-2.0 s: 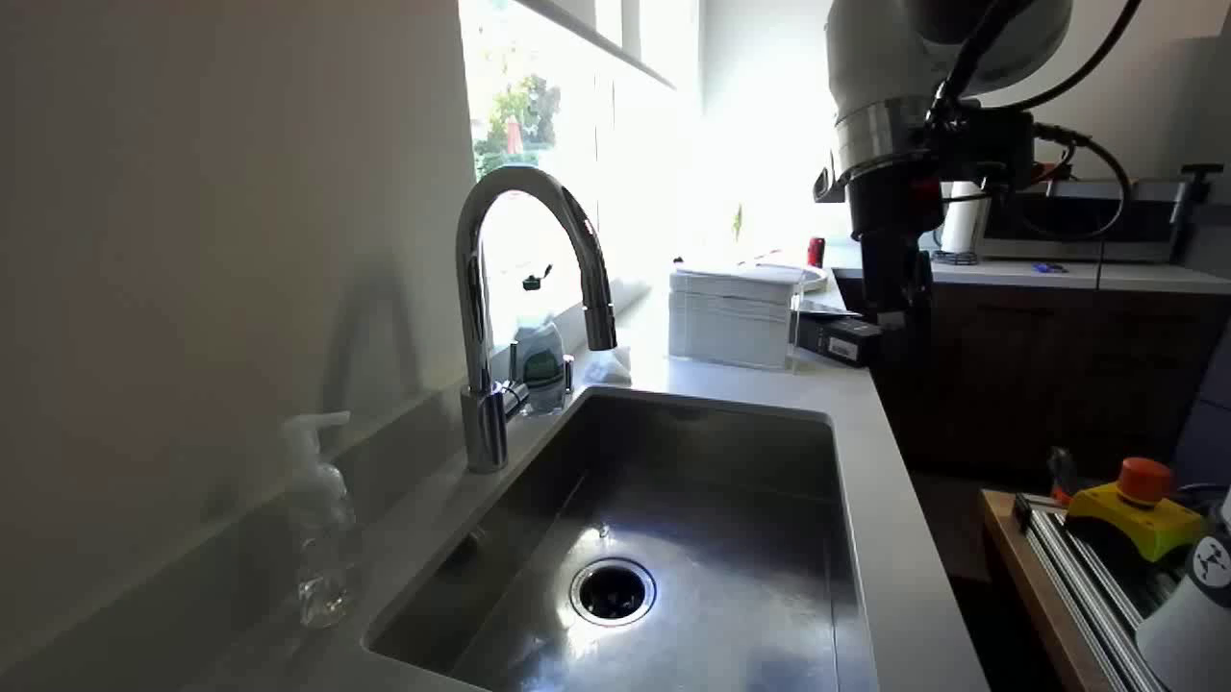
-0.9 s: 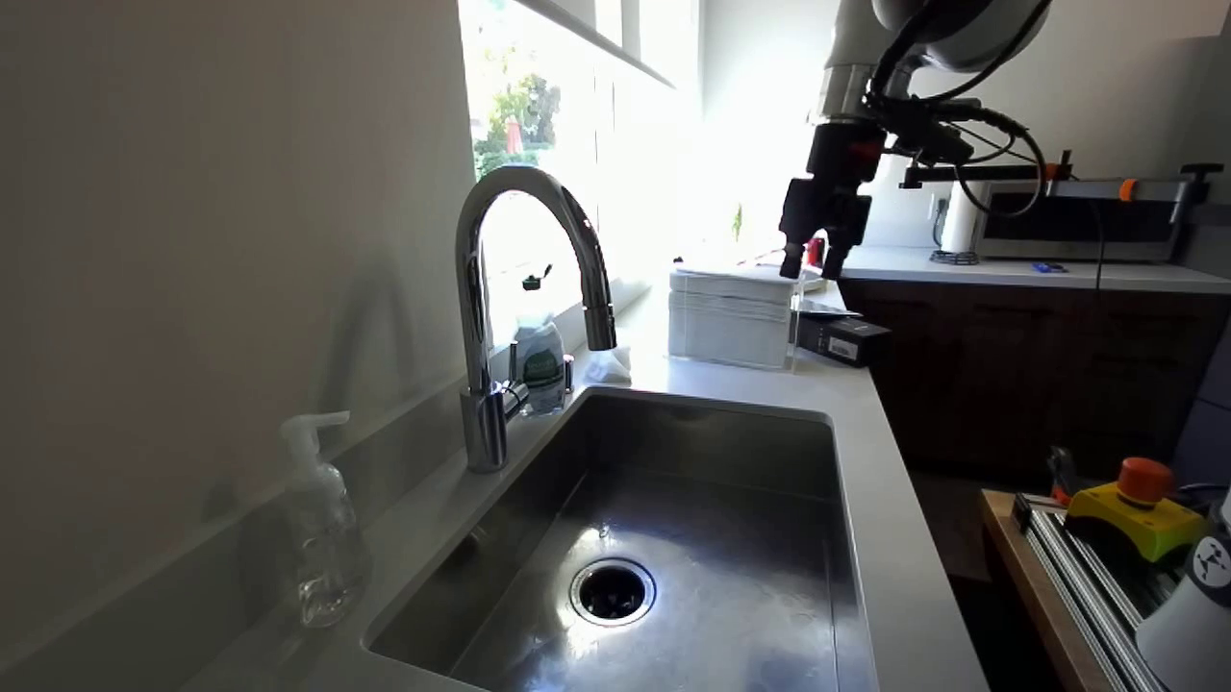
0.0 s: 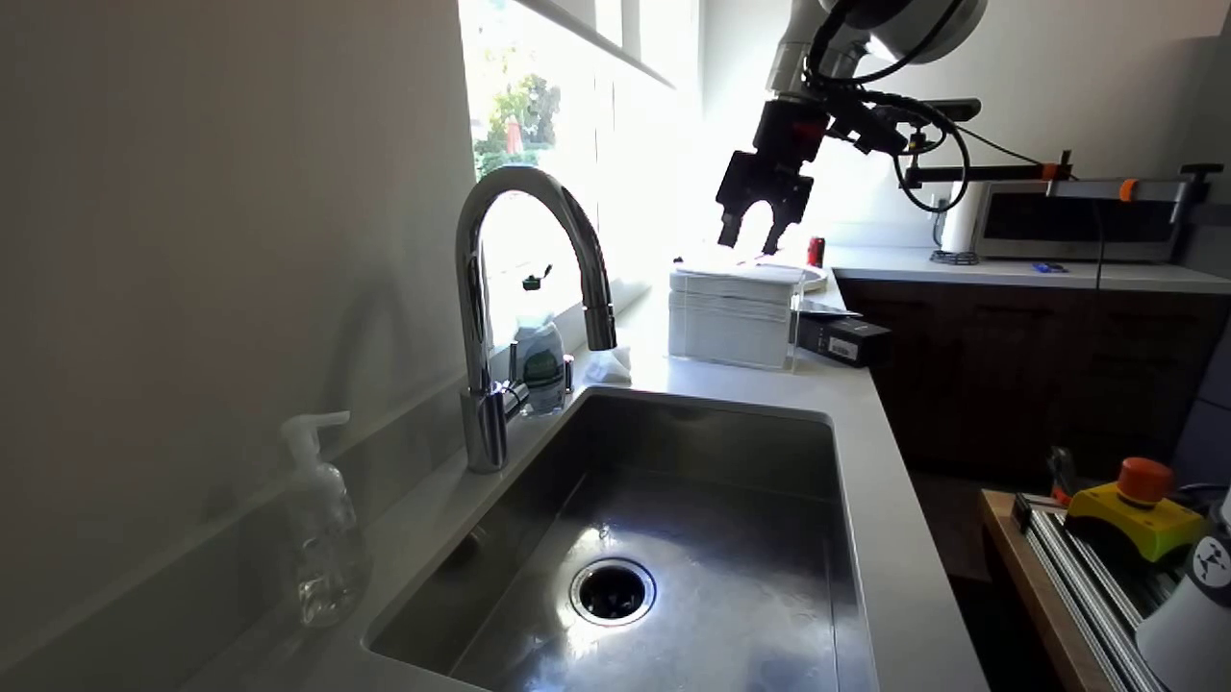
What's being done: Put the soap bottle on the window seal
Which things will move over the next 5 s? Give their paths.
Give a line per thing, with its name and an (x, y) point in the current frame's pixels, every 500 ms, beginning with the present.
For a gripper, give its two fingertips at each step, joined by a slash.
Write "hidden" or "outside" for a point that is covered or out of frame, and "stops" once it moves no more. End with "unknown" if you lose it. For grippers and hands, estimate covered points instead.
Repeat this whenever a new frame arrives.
gripper: (765, 255)/(727, 250) (714, 242)/(683, 237) (664, 250)/(628, 245) (624, 265)/(582, 257) (596, 265)/(561, 256) (590, 263)/(544, 249) (572, 270)/(539, 259) (564, 273)/(539, 265) (553, 271)/(548, 270) stops

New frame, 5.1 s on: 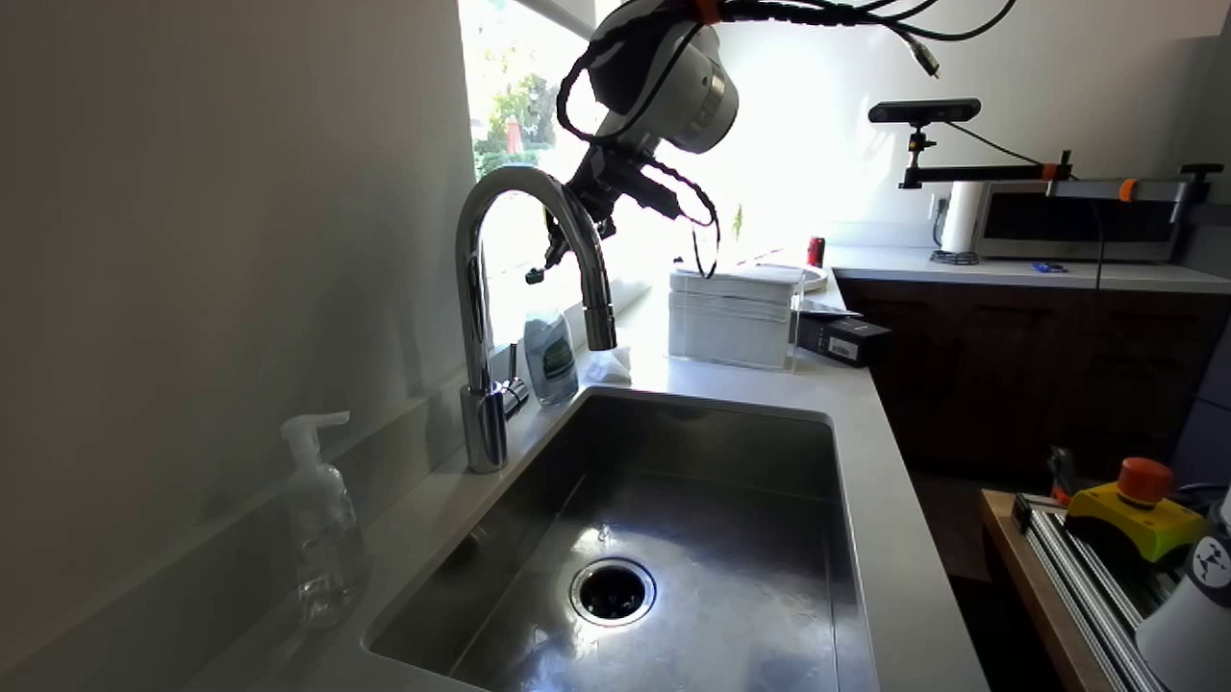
clear dish soap bottle with green cap: (546, 344) (540, 333) (556, 329) (572, 317) (589, 305) (599, 294) (586, 284) (573, 273) (554, 267) (524, 267) (506, 270)
gripper: (555, 263)/(549, 261) (551, 249)/(545, 247) (575, 239)/(570, 236) (612, 212)/(607, 209) (619, 210)/(614, 208) (614, 214)/(609, 212) (612, 217)/(607, 215) (595, 204)/(591, 202) (561, 185)/(556, 182) (528, 185)/(523, 181) (512, 194)/(508, 191)

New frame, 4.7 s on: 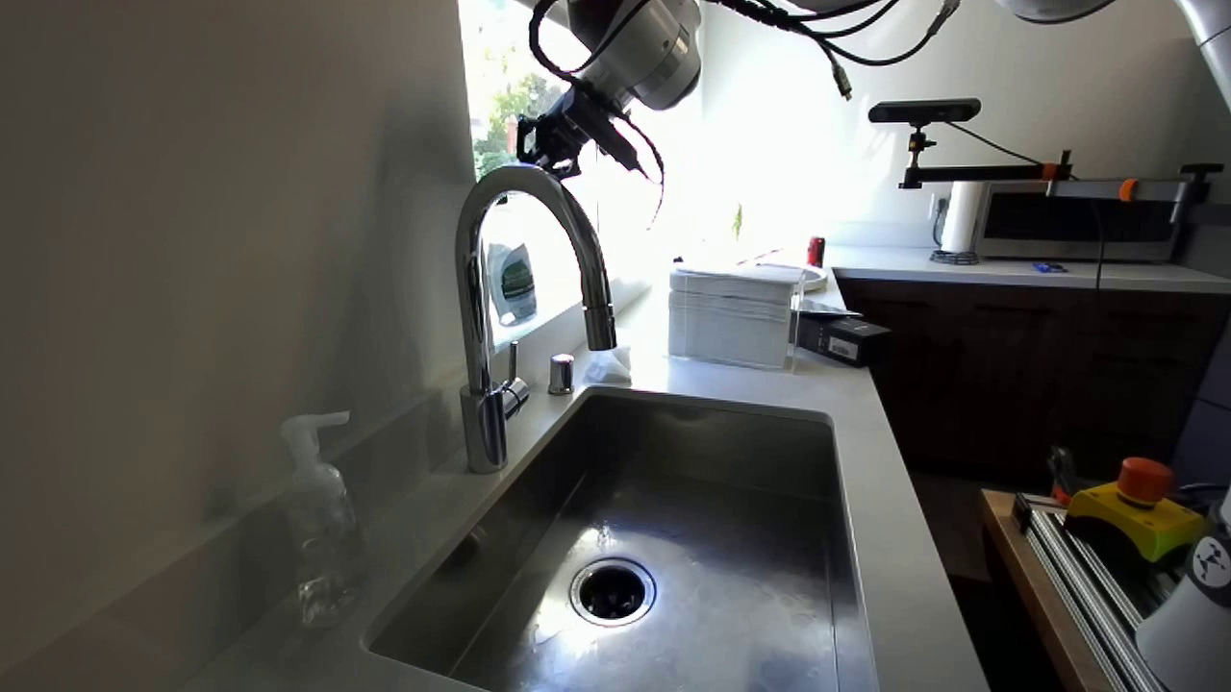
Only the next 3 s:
gripper: (519, 189)/(514, 185) (509, 198)/(505, 194) (512, 201)/(507, 197) (520, 199)/(498, 181) (540, 194)/(500, 164) (574, 189)/(532, 167) (617, 187)/(576, 172)

